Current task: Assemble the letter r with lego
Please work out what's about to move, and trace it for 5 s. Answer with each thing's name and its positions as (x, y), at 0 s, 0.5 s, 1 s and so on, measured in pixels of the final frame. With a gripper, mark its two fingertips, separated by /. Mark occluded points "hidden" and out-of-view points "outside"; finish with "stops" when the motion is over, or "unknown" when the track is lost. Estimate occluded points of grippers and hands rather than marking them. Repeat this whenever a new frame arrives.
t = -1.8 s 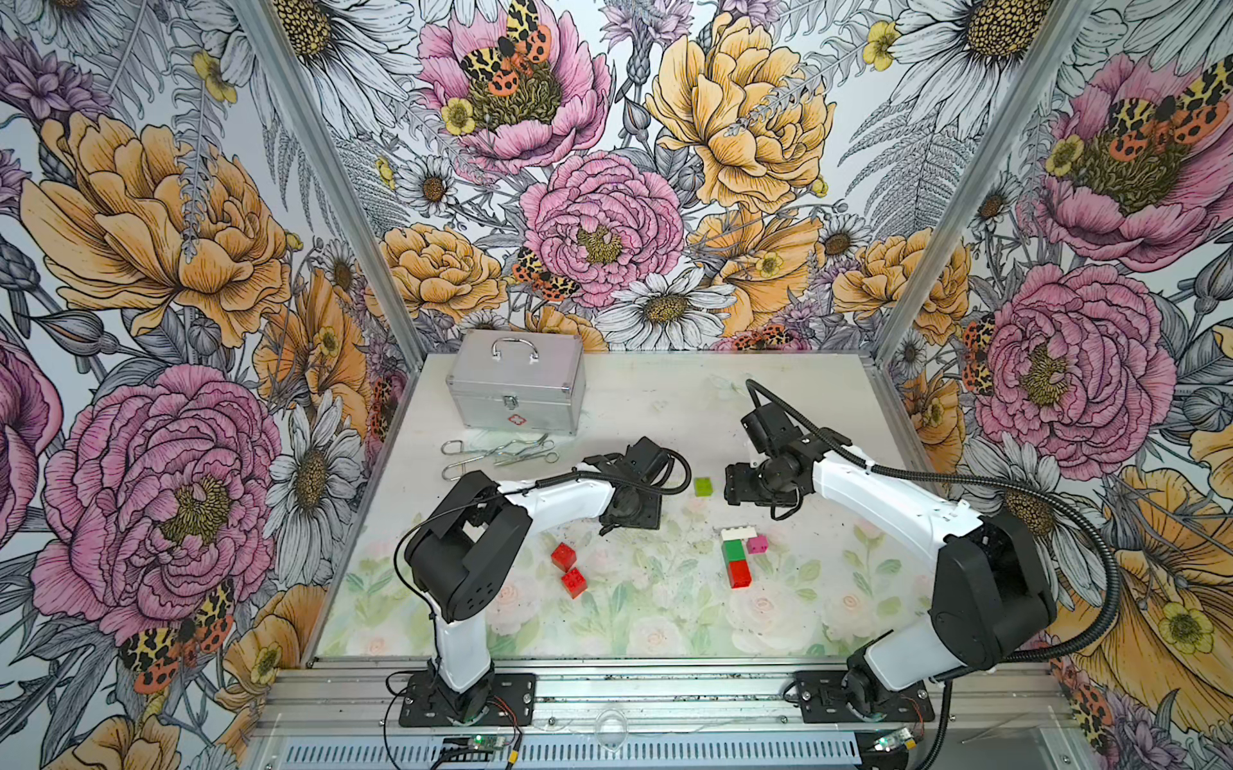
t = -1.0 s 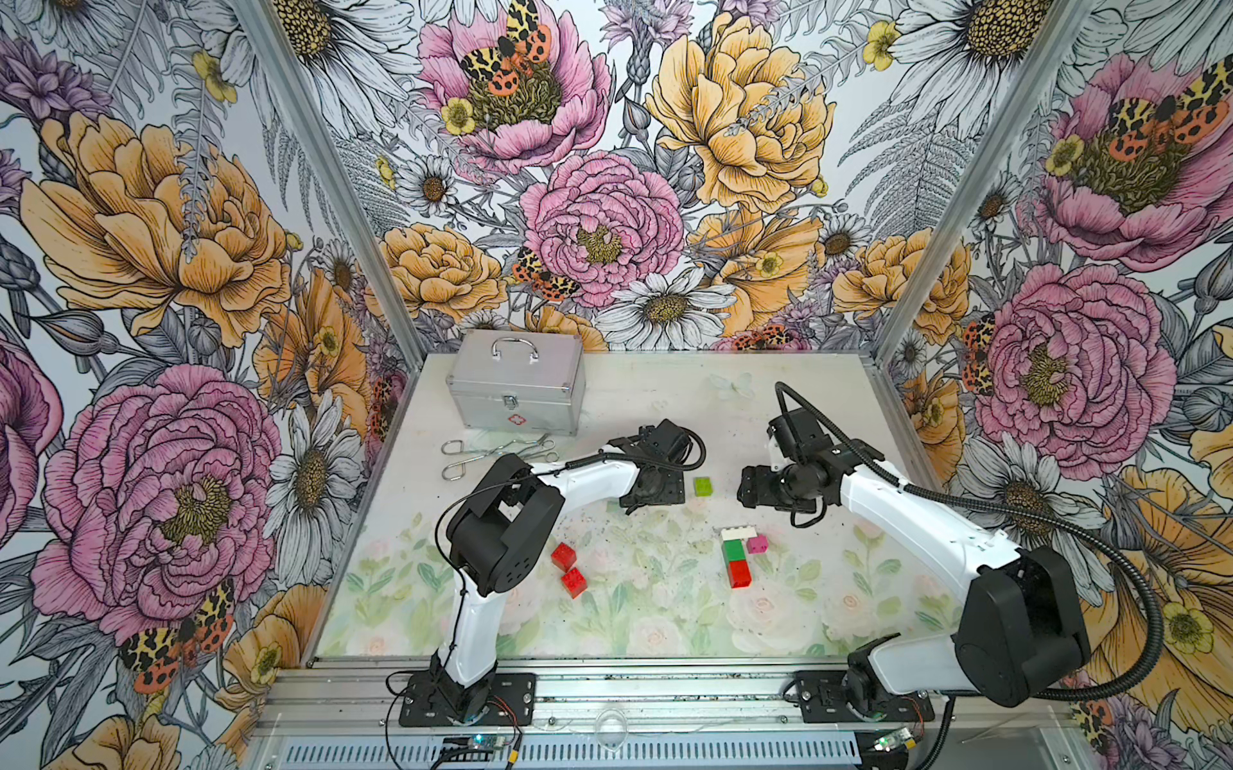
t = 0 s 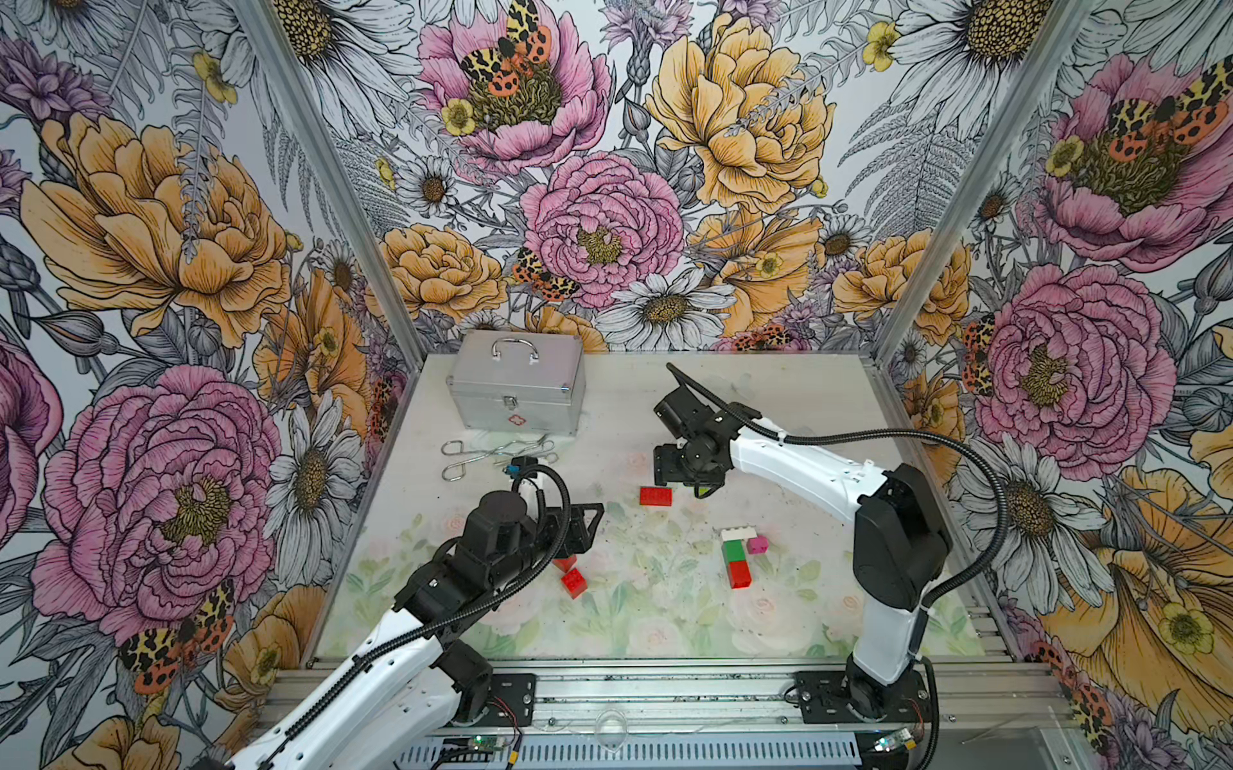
long red lego brick: (655, 497) (655, 497) (655, 497) (655, 497) (656, 498) (661, 500) (676, 493) (692, 481) stops
left gripper: (603, 506)/(588, 547) (605, 516)/(588, 556) (606, 516)/(589, 556) (607, 516)/(589, 556) (607, 516)/(589, 556) (608, 516)/(590, 556) (625, 518)/(606, 557) (652, 519)/(630, 557) stops
right gripper: (659, 481)/(694, 485) (630, 491)/(669, 495) (631, 491)/(669, 493) (634, 492)/(669, 494) (638, 494)/(670, 496) (644, 497)/(674, 499) (659, 491)/(689, 494) (676, 479)/(706, 483) stops

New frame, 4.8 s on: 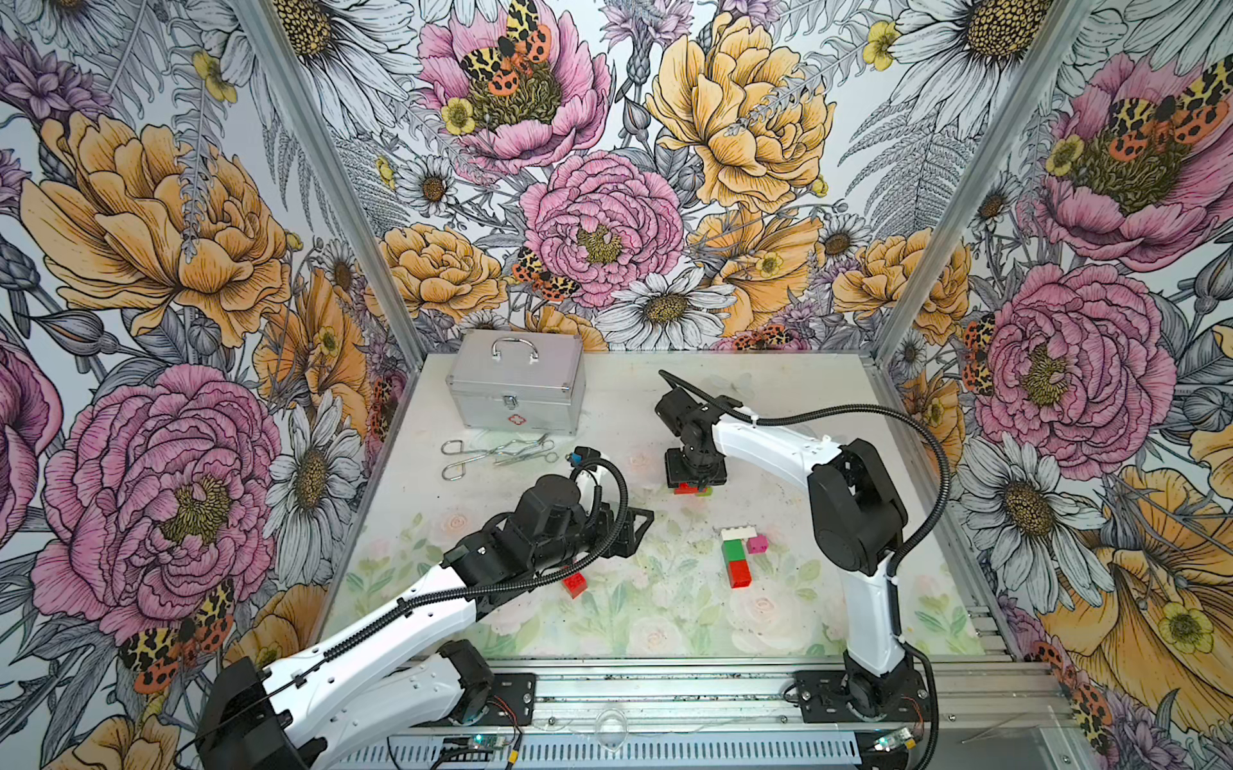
left gripper: (653, 514)/(634, 552) (653, 512)/(632, 551) (653, 512)/(632, 551) (652, 510)/(631, 550) (651, 508)/(630, 549) (648, 507)/(627, 548) (645, 504)/(625, 547) (644, 505)/(624, 547) (644, 506)/(624, 547) (636, 507)/(617, 548) (618, 508)/(600, 552)

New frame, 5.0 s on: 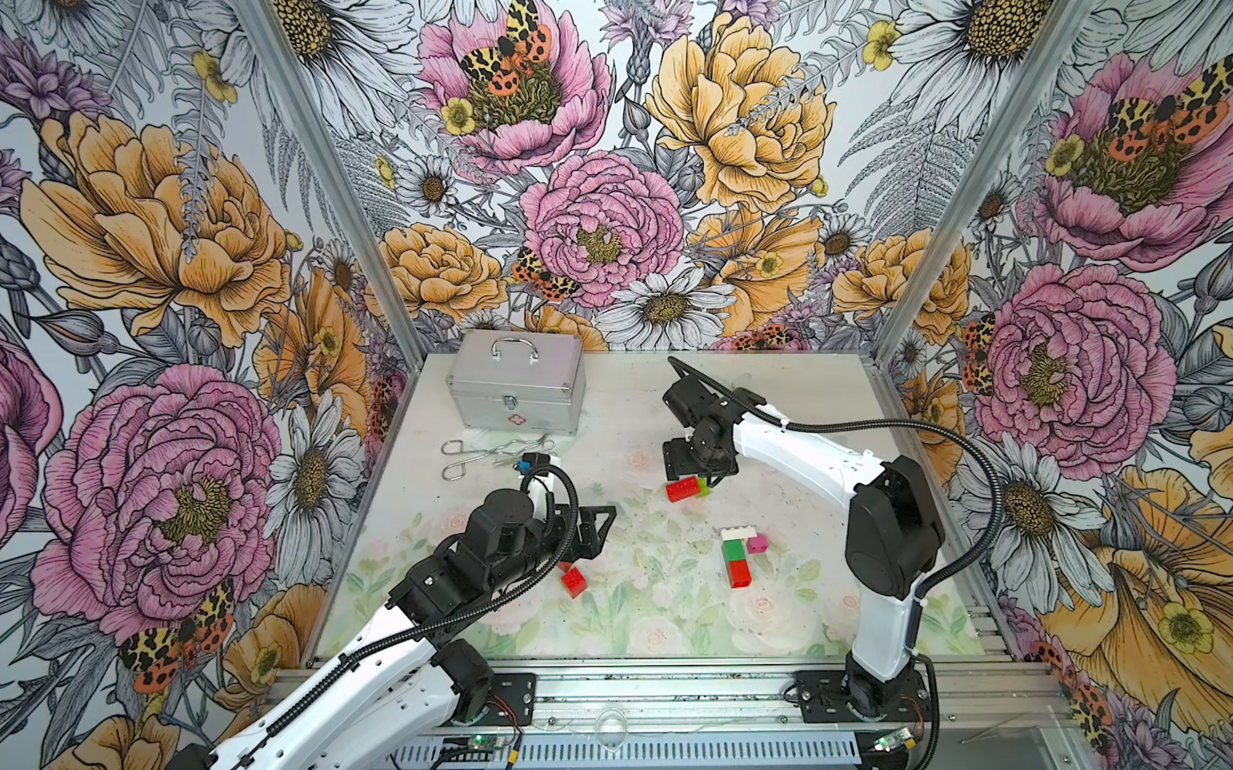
small red lego brick: (562, 556) hidden hidden hidden hidden (589, 535) (606, 507) (609, 501) hidden (609, 501) (609, 501)
left gripper: (616, 508)/(599, 552) (591, 549)/(587, 576) (549, 571)/(582, 569) (547, 566)/(582, 568) (556, 563)/(580, 565) (577, 539)/(598, 541) (595, 508)/(618, 509) (592, 499)/(625, 501) (578, 567)/(611, 571) (569, 589)/(600, 596) (568, 593)/(594, 599)
right gripper: (670, 477)/(711, 481) (669, 479)/(680, 503) (680, 481)/(685, 510) (685, 478)/(689, 508) (688, 476)/(691, 507) (699, 475)/(703, 506) (715, 475)/(717, 506) (720, 474)/(722, 505) (714, 482)/(716, 513) (705, 524)/(721, 545) (702, 540)/(724, 558)

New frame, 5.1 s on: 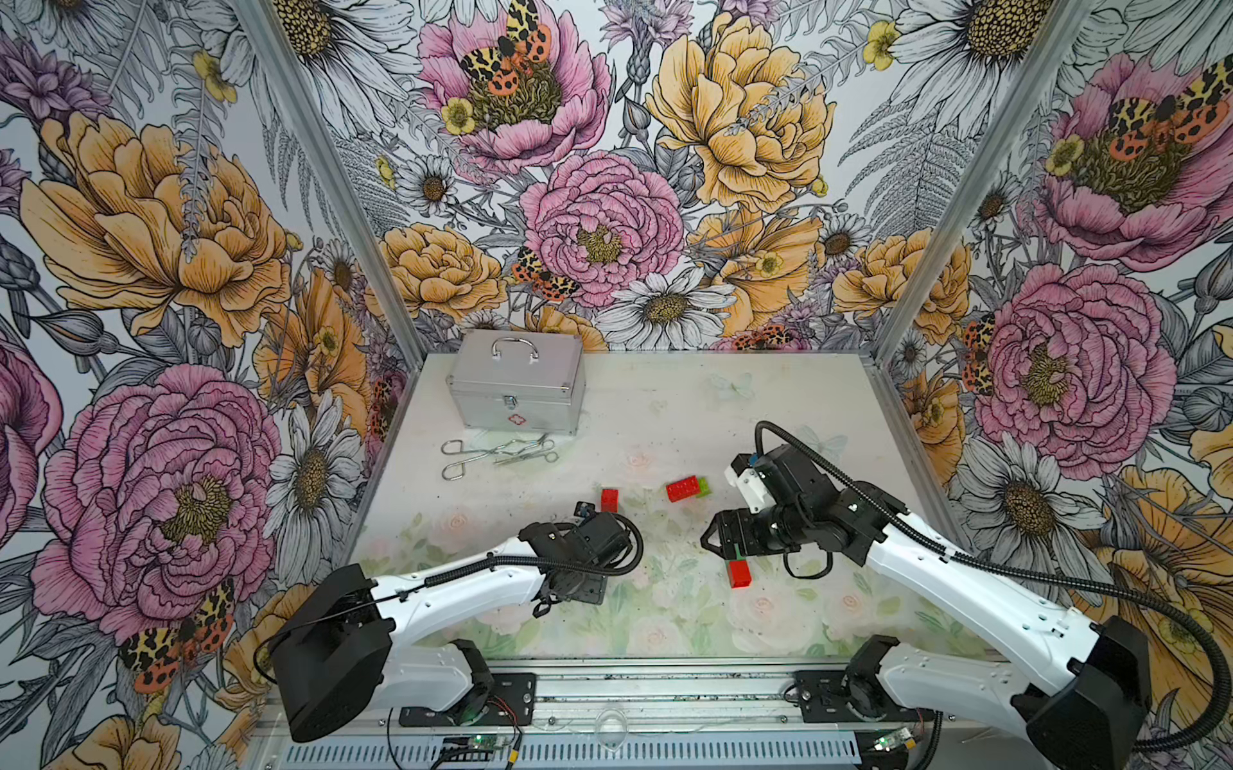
left gripper: (568, 593)/(593, 599) (570, 595)/(593, 601) (584, 587)/(607, 589) (588, 591)/(610, 590) (593, 594)/(614, 591) (596, 584)/(618, 581) (604, 573)/(627, 570) (614, 573)/(637, 574) (606, 577)/(627, 579) (605, 576)/(626, 578) (604, 560)/(625, 562)

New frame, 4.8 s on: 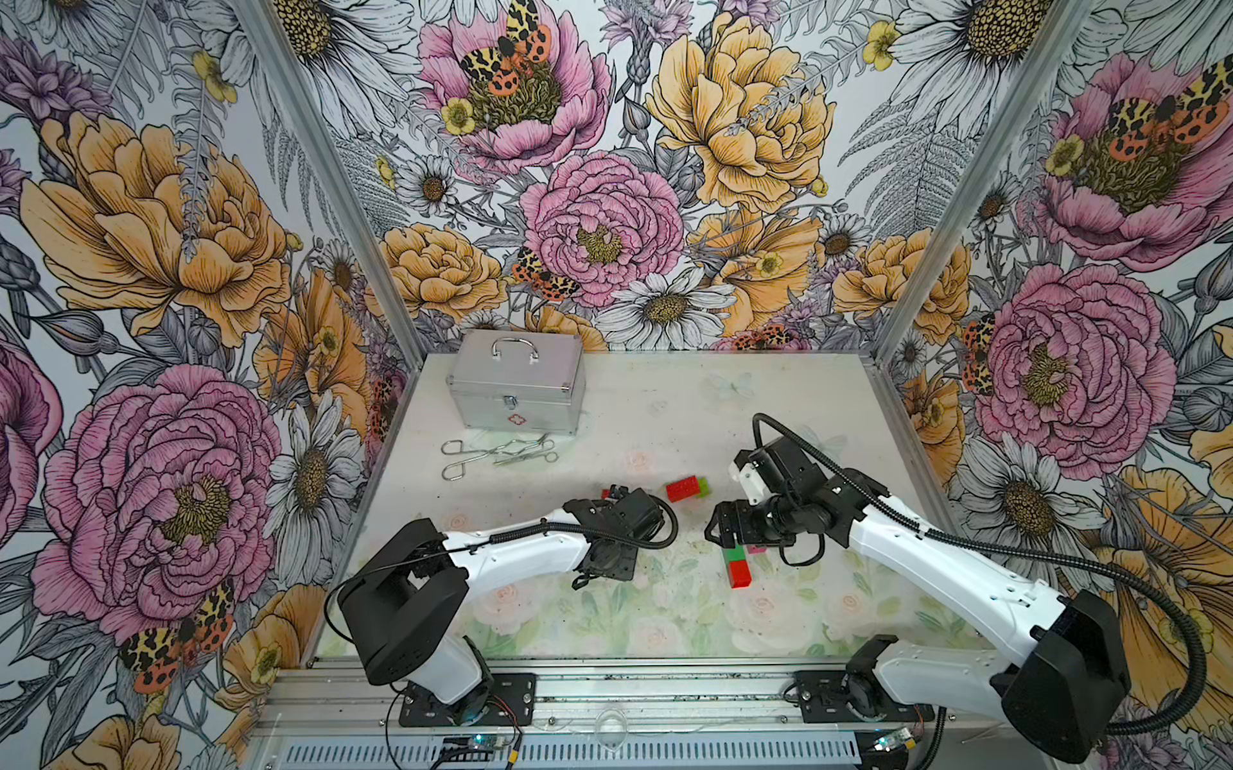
left gripper: (605, 574)/(626, 576) (603, 539)/(624, 541) (600, 505)/(622, 506) (601, 491)/(622, 491) (603, 495)/(624, 495) (602, 495)/(624, 495) (600, 495)/(623, 495) (601, 495)/(622, 495) (601, 495)/(624, 495) (605, 491)/(628, 491) (610, 486)/(633, 486)
right gripper: (705, 531)/(724, 547) (701, 524)/(722, 540) (698, 516)/(720, 533) (697, 509)/(720, 526) (699, 506)/(722, 522) (699, 506)/(722, 522) (699, 506)/(722, 522) (701, 505)/(724, 520) stops

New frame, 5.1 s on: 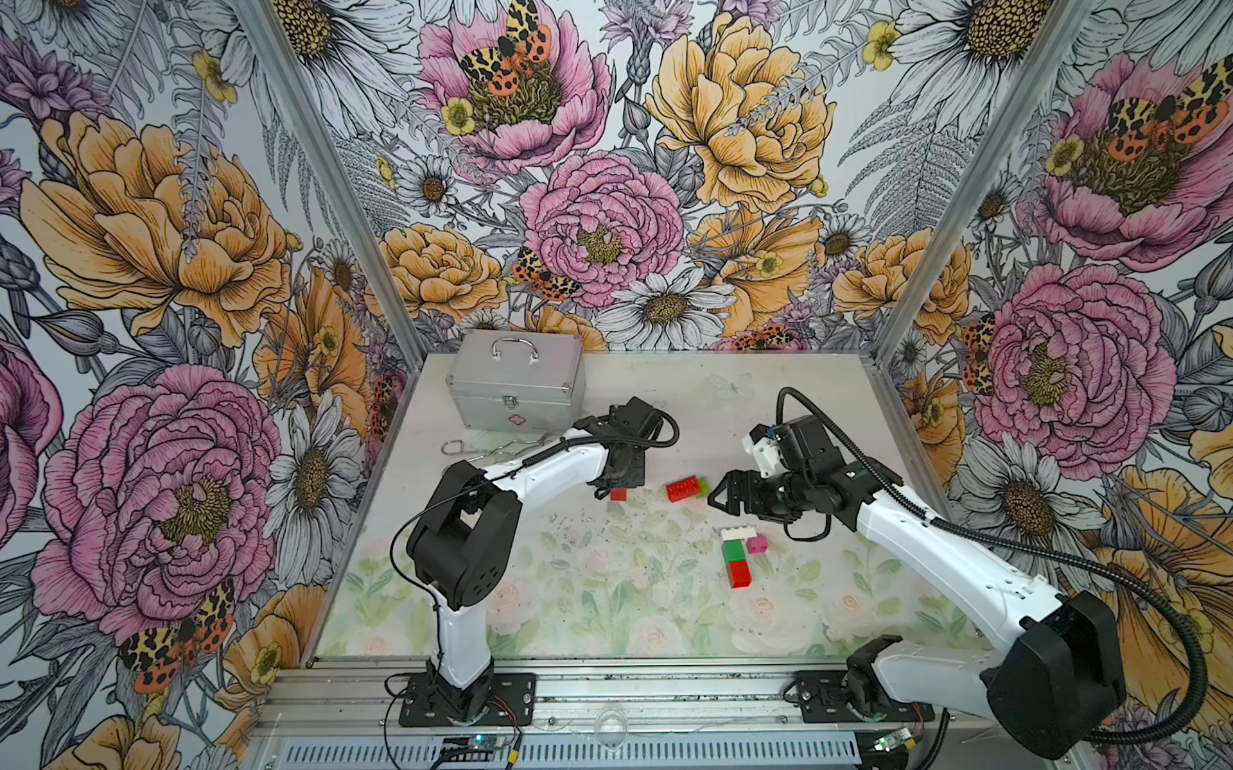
left gripper: (611, 485)/(634, 485) (604, 496)/(635, 498) (603, 472)/(638, 470) (572, 489)/(576, 524) (575, 499)/(573, 538) stops
right gripper: (707, 501)/(730, 514) (707, 501)/(730, 514) (718, 493)/(734, 509) (682, 475)/(688, 504) (663, 495)/(693, 495) (654, 499)/(687, 496) stops

